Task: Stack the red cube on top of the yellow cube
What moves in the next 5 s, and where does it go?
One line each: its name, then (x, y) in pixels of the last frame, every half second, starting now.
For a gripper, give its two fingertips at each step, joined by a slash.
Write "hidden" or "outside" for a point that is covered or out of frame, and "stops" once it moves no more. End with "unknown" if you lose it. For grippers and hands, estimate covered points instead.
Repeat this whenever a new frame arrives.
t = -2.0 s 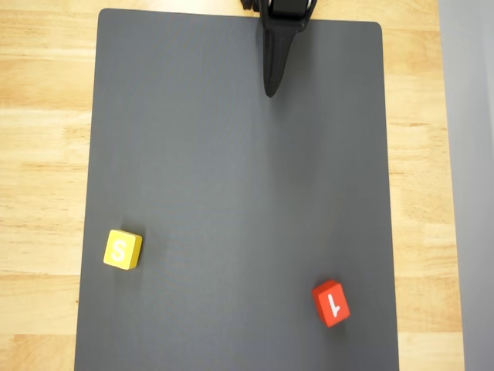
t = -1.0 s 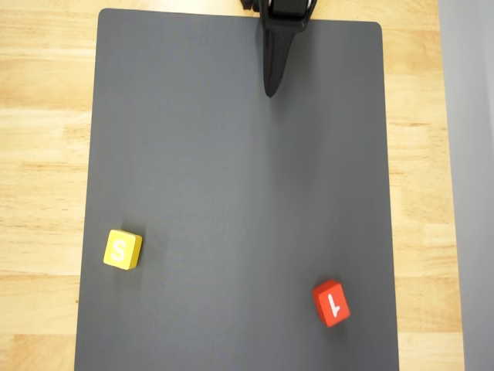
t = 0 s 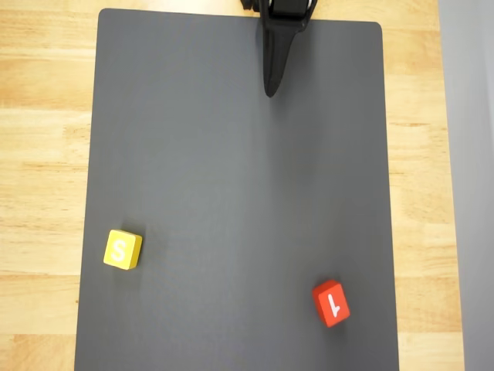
red cube: (331, 303) (331, 303) (331, 303) (331, 303) (331, 303) (331, 303) (331, 303) (331, 303) (331, 303) (331, 303) (328, 292)
black robot gripper: (269, 93)/(270, 96) (271, 93)/(273, 97) (275, 79)/(287, 99) (280, 77)/(299, 112) (293, 120)/(306, 172) (304, 180)/(313, 244) (311, 249)/(321, 311) (309, 266)/(320, 326) (320, 267)/(334, 325) (325, 270)/(341, 325) (323, 267)/(337, 318)

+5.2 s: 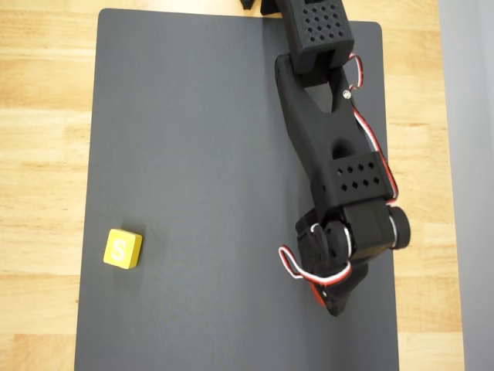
red cube: (326, 286) (323, 277) hidden hidden hidden hidden hidden hidden (134, 187) (114, 190) (90, 195)
black robot gripper: (321, 265)/(335, 315) (318, 262)/(327, 300) (308, 260)/(315, 289) (291, 259)/(296, 289) (283, 256)/(285, 288) (273, 237)/(273, 274) (261, 214)/(259, 255) (203, 199)/(198, 241) (144, 183)/(136, 227) (114, 184)/(103, 226) (90, 188)/(77, 229)

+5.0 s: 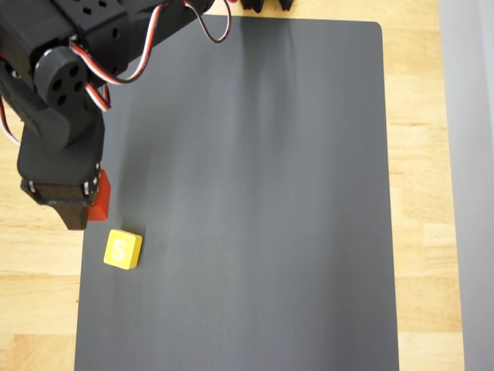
red cube: (90, 195) (103, 211) (107, 209) (114, 211) (123, 216) (128, 221) (131, 222) (168, 206) stops
black robot gripper: (90, 188)/(77, 229) (103, 204)/(91, 245) (107, 203)/(95, 242) (114, 205)/(103, 243) (123, 209)/(113, 247) (129, 216)/(119, 254) (128, 216)/(118, 258) (121, 209)/(107, 283) (125, 211)/(113, 281) (130, 206)/(119, 281) (135, 200)/(125, 280)

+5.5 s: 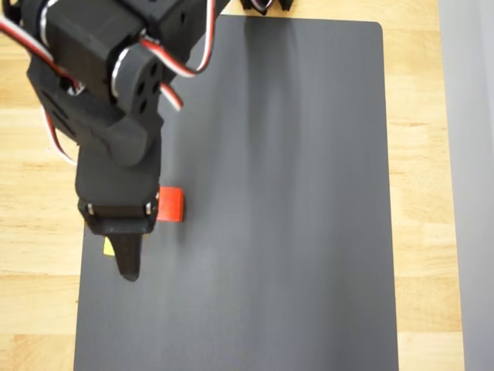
black robot gripper: (140, 195)/(131, 280) (193, 125)/(197, 192) (245, 56)/(262, 104) (253, 71)/(267, 103) (260, 96)/(282, 118) (263, 101)/(286, 122) (256, 104)/(267, 125) (252, 106)/(255, 126) stops

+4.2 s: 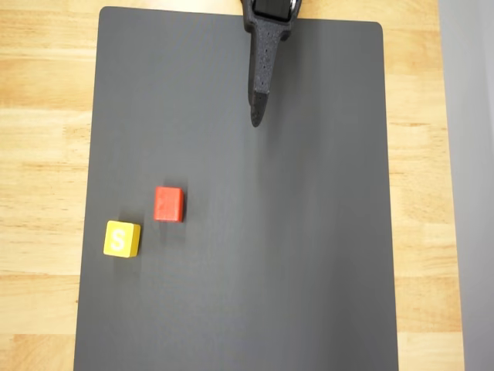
black robot gripper: (252, 106)/(255, 126) (252, 106)/(255, 126) (252, 106)/(255, 126) (252, 106)/(255, 126) (252, 106)/(255, 126) (252, 106)/(255, 126) (253, 106)/(257, 126) (254, 107)/(258, 126) (255, 105)/(256, 113) (255, 104)/(255, 107) (255, 104)/(255, 107)

